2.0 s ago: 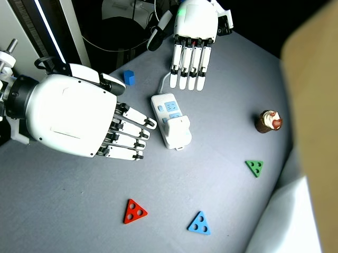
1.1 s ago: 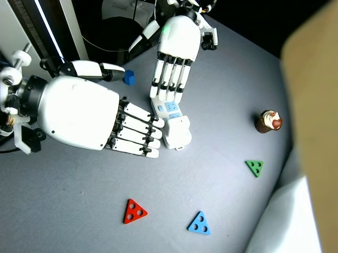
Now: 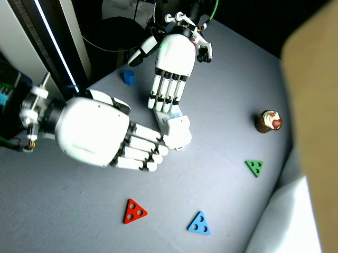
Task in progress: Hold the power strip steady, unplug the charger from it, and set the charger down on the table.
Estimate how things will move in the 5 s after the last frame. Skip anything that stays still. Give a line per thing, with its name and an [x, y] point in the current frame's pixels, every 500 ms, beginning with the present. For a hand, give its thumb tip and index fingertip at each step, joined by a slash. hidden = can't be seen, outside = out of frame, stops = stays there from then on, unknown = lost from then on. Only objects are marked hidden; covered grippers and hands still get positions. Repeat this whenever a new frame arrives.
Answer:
left robot hand: [129, 110]/[170, 141] [137, 113]/[175, 147] [154, 121]/[184, 152] [163, 120]/[193, 152] [167, 118]/[198, 150] [167, 116]/[198, 147] [170, 117]/[200, 149] [173, 115]/[202, 144] [176, 114]/[204, 139] [175, 115]/[203, 140] [173, 120]/[190, 134]

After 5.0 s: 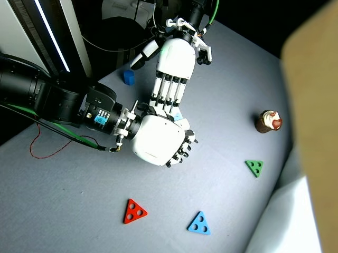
white charger: [178, 128] [178, 127] hidden hidden hidden hidden hidden [169, 138] [161, 133] [151, 133] [146, 137]
left robot hand: [173, 120]/[190, 134] [171, 121]/[189, 132] [171, 119]/[189, 125] [173, 118]/[192, 119] [175, 119]/[195, 120] [178, 121]/[198, 120] [179, 120]/[202, 119] [168, 131]/[189, 131] [152, 136]/[171, 132] [143, 138]/[161, 130] [137, 142]/[154, 134]

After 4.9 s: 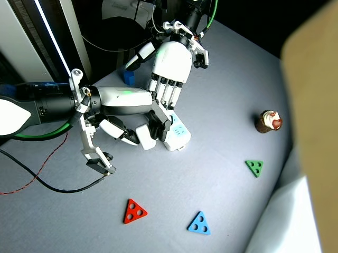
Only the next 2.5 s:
left robot hand: [137, 142]/[154, 135] [137, 140]/[159, 126] [132, 115]/[181, 103] [133, 69]/[189, 73] [134, 71]/[165, 95] [132, 71]/[164, 97]
right robot hand: [127, 69]/[145, 112] [127, 68]/[145, 112] [128, 69]/[145, 112] [130, 66]/[148, 111] [141, 58]/[162, 108] [145, 57]/[174, 104]

